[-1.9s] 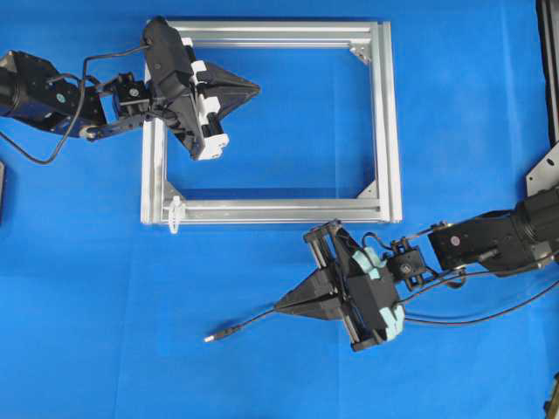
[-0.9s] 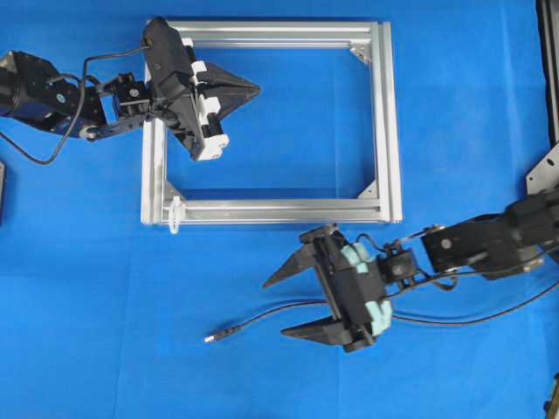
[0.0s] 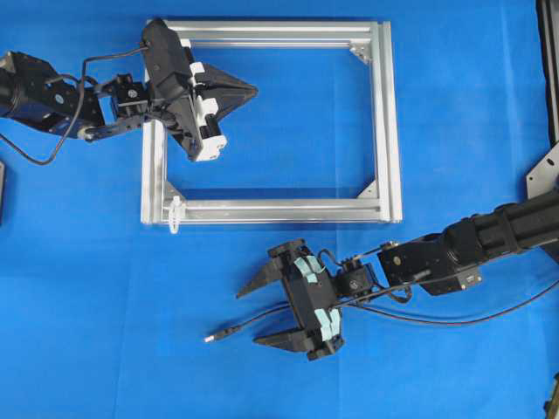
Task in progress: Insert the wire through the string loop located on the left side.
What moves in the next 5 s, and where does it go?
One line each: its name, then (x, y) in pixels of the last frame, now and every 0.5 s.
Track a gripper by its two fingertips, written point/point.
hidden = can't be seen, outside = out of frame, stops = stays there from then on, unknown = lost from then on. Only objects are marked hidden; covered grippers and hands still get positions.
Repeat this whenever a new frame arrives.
black wire with plug: (384, 314) (384, 314) (383, 313) (383, 311) (383, 310) (383, 310) (385, 310) (390, 311) (396, 308) (395, 279) (392, 254)
robot's right gripper: (256, 346)/(242, 299) (248, 324)/(248, 323) (248, 324)/(248, 323) (249, 320)/(248, 319) (251, 320)/(250, 319) (251, 320)/(250, 319) (251, 320)/(250, 319) (257, 318)/(257, 317) (277, 311)/(277, 310) (275, 250)/(274, 249) (274, 212)/(274, 211)

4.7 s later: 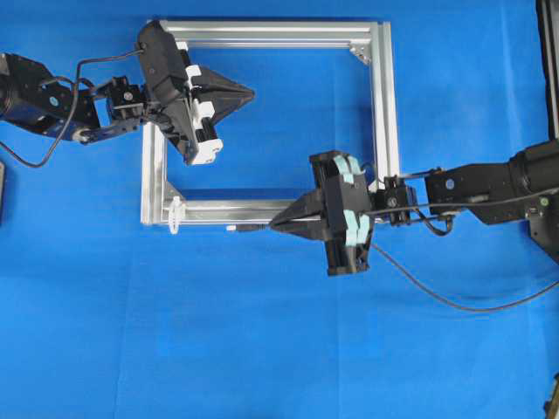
black wire with plug: (392, 262) (391, 250) (380, 248) (371, 251) (367, 253) (367, 253) (367, 253) (366, 253) (357, 251) (344, 256) (342, 258)
robot's right gripper: (275, 227)/(274, 226) (274, 212)/(274, 211) (253, 212)/(253, 211) (232, 219)/(232, 217) (228, 219)/(228, 218) (228, 219)/(228, 218) (228, 219)/(228, 218) (228, 219)/(228, 218) (203, 220)/(203, 219) (179, 220)/(179, 219) (176, 221)/(176, 220)

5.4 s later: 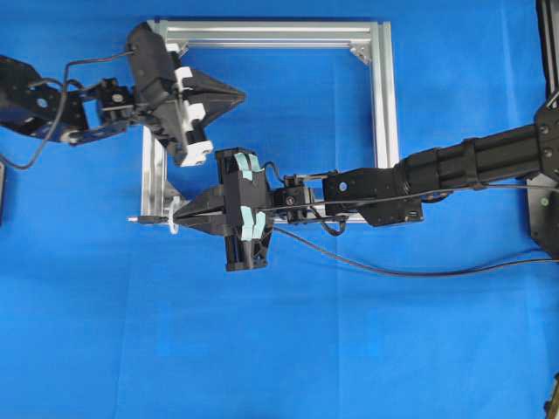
robot's left gripper: (240, 96)/(241, 99) (180, 105)/(181, 109) (127, 110)/(128, 114) (127, 153)/(127, 157) (121, 212)/(120, 216) (123, 212)/(122, 217) (130, 186)/(119, 246) (170, 199)/(161, 255) (172, 199)/(164, 255) (172, 200)/(164, 254) (171, 210)/(170, 217)

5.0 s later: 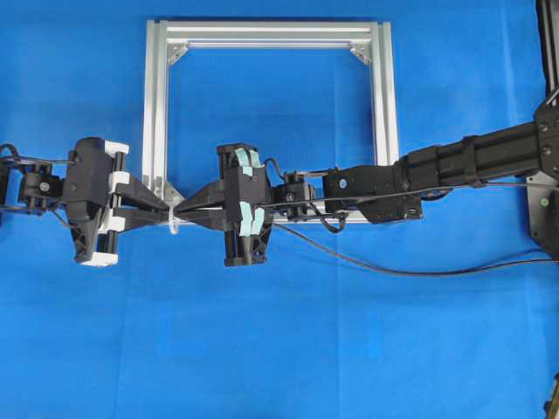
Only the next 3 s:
black wire with plug: (341, 257) (332, 258) (323, 260) (310, 261) (292, 260) stops
robot's left gripper: (171, 210)/(170, 217) (171, 208)/(171, 215) (152, 209)/(151, 216) (99, 209)/(98, 216) (61, 201)/(59, 209) (57, 200)/(55, 208) (58, 195)/(53, 213)
robot's right gripper: (177, 218)/(177, 217) (179, 239)/(178, 202) (180, 249)/(180, 191) stops

